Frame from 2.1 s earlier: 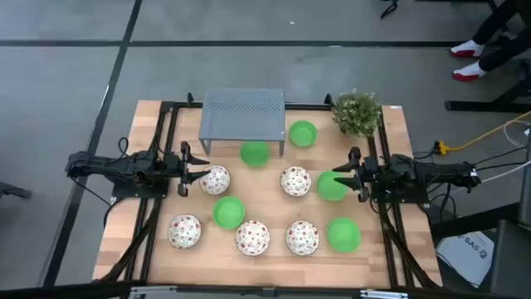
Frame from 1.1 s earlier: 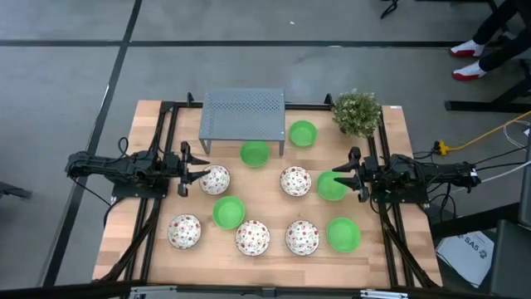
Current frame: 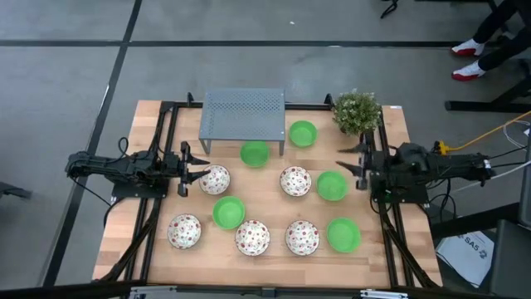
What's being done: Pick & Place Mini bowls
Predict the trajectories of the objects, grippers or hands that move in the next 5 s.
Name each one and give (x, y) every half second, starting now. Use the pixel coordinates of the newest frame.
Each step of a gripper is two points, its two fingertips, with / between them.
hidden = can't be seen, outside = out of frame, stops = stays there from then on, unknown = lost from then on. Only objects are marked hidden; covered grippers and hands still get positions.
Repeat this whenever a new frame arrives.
robot's right gripper: (330, 162)/(332, 152) (306, 141)/(309, 132) (285, 140)/(288, 131) (281, 142)/(284, 134) (290, 125)/(293, 116) (291, 122)/(295, 115) (300, 134)/(303, 127) (303, 140)/(307, 133) (308, 135)/(311, 128) (304, 143)/(306, 135) (306, 147)/(309, 139)

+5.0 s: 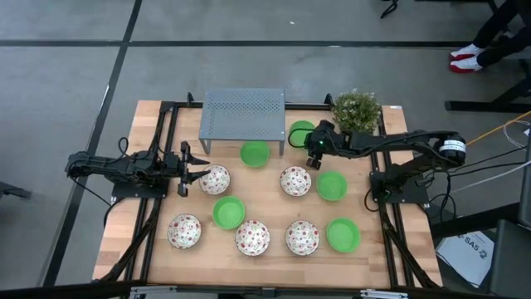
green mini bowl: (303, 134) (303, 134) (309, 135) (306, 128) (296, 103) (280, 93) (272, 98) (265, 104) (265, 107) stops
robot's right gripper: (306, 147)/(309, 139) (305, 148)/(307, 141) (306, 148)/(306, 148) (301, 139)/(301, 139) (289, 118)/(289, 117) (277, 107)/(277, 107) (271, 113)/(271, 113) (265, 121)/(265, 121) (263, 122)/(263, 122) (269, 125)/(269, 125) (270, 124)/(270, 122)

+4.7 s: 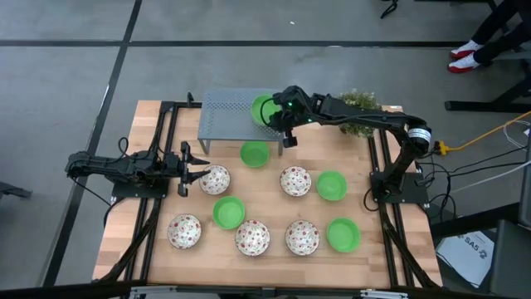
robot's right gripper: (269, 125)/(269, 124) (271, 122)/(271, 119) (268, 125)/(268, 116) (272, 128)/(272, 117) (271, 152)/(271, 141) (276, 220)/(275, 208) (297, 257)/(298, 246) (321, 261)/(324, 250) (314, 245)/(318, 234) (311, 234)/(316, 224) (313, 227)/(320, 218)

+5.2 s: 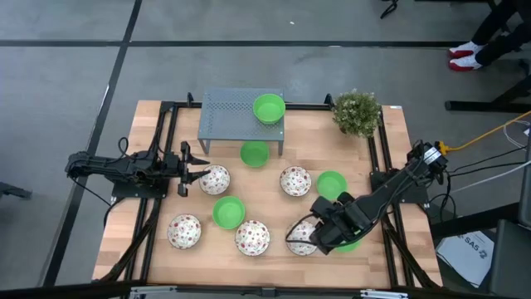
green mini bowl: (332, 186) (332, 186) (332, 186) (332, 186) (332, 186) (332, 184) (331, 186) (317, 173) (294, 149) (257, 125) (256, 96)
robot's right gripper: (320, 225)/(327, 216) (322, 218)/(329, 210) (316, 215)/(321, 206) (319, 207)/(324, 198) (327, 203)/(333, 195) (328, 198)/(332, 192) (325, 197)/(325, 196) (314, 193)/(314, 193) (286, 162)/(286, 162) (255, 142)/(255, 142) (254, 116)/(254, 116)

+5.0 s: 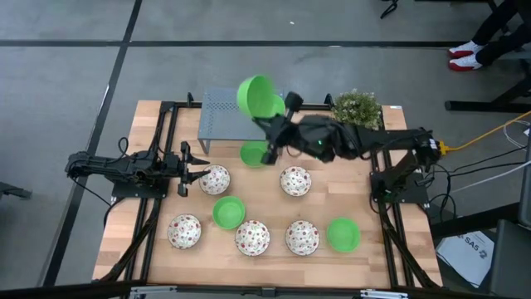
green mini bowl: (256, 96) (267, 80) (271, 84) (272, 92) (274, 100) stops
robot's right gripper: (254, 116)/(254, 116) (263, 95)/(263, 95) (262, 105)/(262, 104) (265, 109)/(266, 109) (270, 113)/(270, 112) (270, 113)/(271, 110) (267, 110)/(269, 104) (266, 114)/(268, 108) stops

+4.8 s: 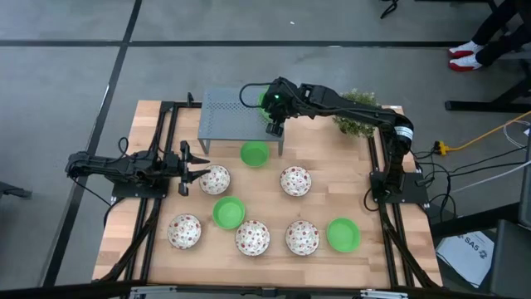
robot's right gripper: (269, 111)/(270, 109) (268, 114)/(268, 112) (266, 117)/(267, 115) (262, 112)/(264, 106) (252, 112)/(255, 102) (241, 141)/(244, 132) (252, 189)/(257, 183) (287, 216)/(296, 212) (292, 206)/(301, 202) (281, 192)/(288, 187) (280, 189)/(287, 183)

